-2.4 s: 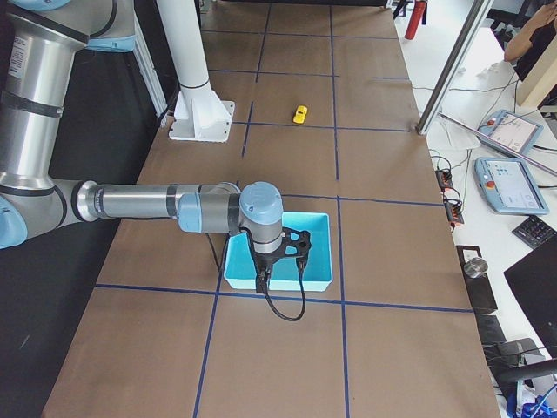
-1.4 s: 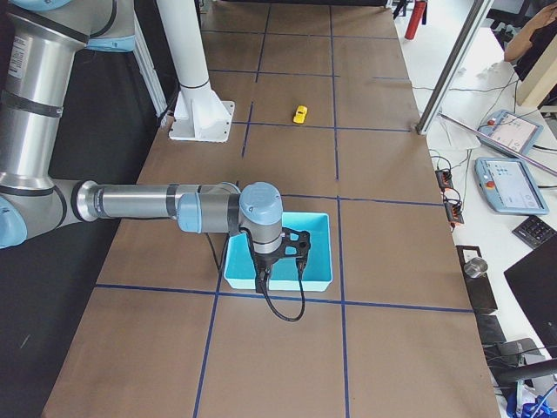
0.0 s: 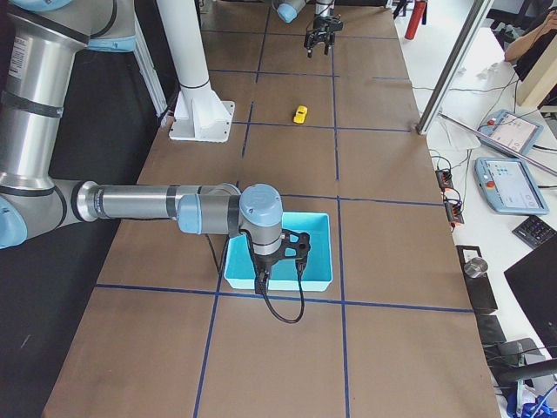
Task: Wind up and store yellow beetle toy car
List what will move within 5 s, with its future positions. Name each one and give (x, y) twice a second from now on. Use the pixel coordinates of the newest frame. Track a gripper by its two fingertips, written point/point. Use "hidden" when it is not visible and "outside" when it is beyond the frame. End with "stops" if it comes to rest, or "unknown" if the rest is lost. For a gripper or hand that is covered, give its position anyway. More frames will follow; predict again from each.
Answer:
robot's left gripper: (328, 44)/(314, 47) (314, 68)/(296, 69) (300, 80)/(281, 80) (305, 94)/(285, 91) (306, 104)/(287, 101) (310, 110)/(292, 108) (308, 115)/(290, 113) (307, 116)/(289, 114) (308, 116)/(291, 114) stops
robot's right gripper: (270, 260)/(264, 290) (269, 260)/(264, 290) (269, 260)/(264, 290) (269, 259)/(264, 289) (269, 260)/(263, 289) (269, 259)/(263, 289) (268, 260)/(262, 290) (264, 264)/(257, 294) (260, 266)/(253, 296) (262, 265)/(255, 295) (264, 264)/(257, 294)

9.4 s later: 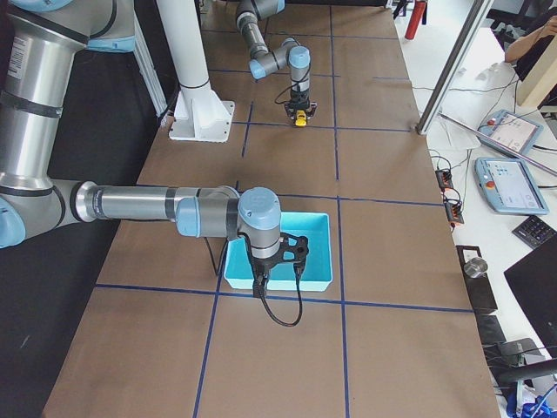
yellow beetle toy car: (300, 118) (300, 116) (300, 114) (300, 112) (301, 111) (301, 109) (300, 106) (302, 103) (302, 102) (301, 102) (298, 125)
robot's left gripper: (306, 121)/(296, 120) (305, 119)/(295, 119) (305, 117)/(295, 116) (306, 115)/(296, 115) (307, 114)/(297, 114) (307, 112)/(297, 112) (306, 110)/(296, 110) (307, 106)/(297, 107) (308, 103)/(298, 103) stops

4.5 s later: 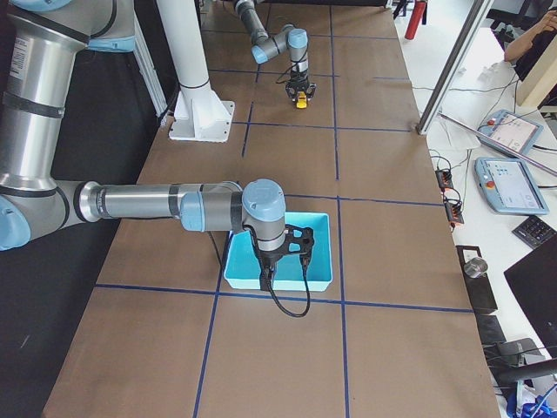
yellow beetle toy car: (301, 100) (298, 123) (295, 145) (293, 168) (292, 180) (291, 191) (290, 199) hidden hidden (290, 199) (290, 199)
robot's left gripper: (307, 102)/(297, 103) (306, 103)/(295, 102) (310, 100)/(292, 100) (310, 100)/(292, 100) (316, 90)/(298, 91) (325, 66)/(308, 68) (329, 35)/(314, 39) (326, 9)/(314, 15) outside/(309, 4) outside outside
robot's right gripper: (274, 256)/(270, 286) (274, 256)/(270, 286) (274, 256)/(270, 286) (274, 256)/(270, 286) (274, 256)/(270, 286) (274, 256)/(270, 286) (275, 255)/(271, 284) (281, 241)/(280, 271) (296, 212)/(307, 236) (289, 187)/(306, 204) (277, 182)/(299, 189)

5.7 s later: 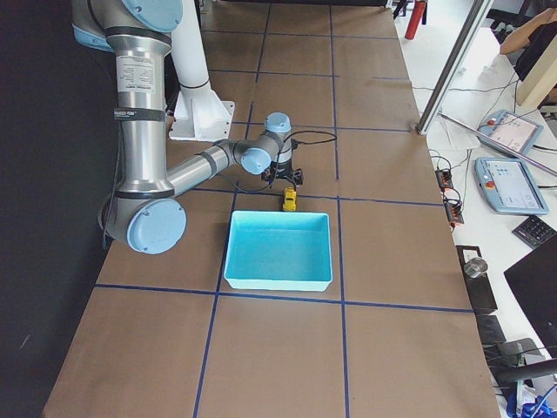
yellow beetle toy car: (290, 199) (290, 199) (290, 199) (290, 199) (290, 199) (288, 203) (286, 207) (284, 214) (279, 241) (274, 266) (276, 265)
robot's right gripper: (271, 188)/(294, 191) (274, 187)/(296, 190) (276, 193)/(298, 195) (277, 196)/(299, 198) (279, 198)/(299, 200) (284, 198)/(295, 199) (287, 192)/(299, 194) (276, 211)/(289, 213) (265, 239)/(279, 240) (267, 261)/(280, 262) (269, 262)/(282, 262)

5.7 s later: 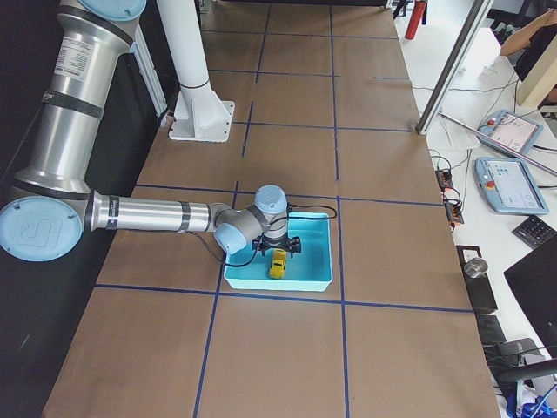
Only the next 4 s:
robot's right gripper: (265, 252)/(290, 254) (268, 257)/(294, 268) (263, 277)/(279, 304) (255, 292)/(254, 327) (264, 286)/(252, 318) (272, 273)/(264, 304) (274, 271)/(267, 302) (279, 267)/(273, 298) (279, 266)/(274, 297)

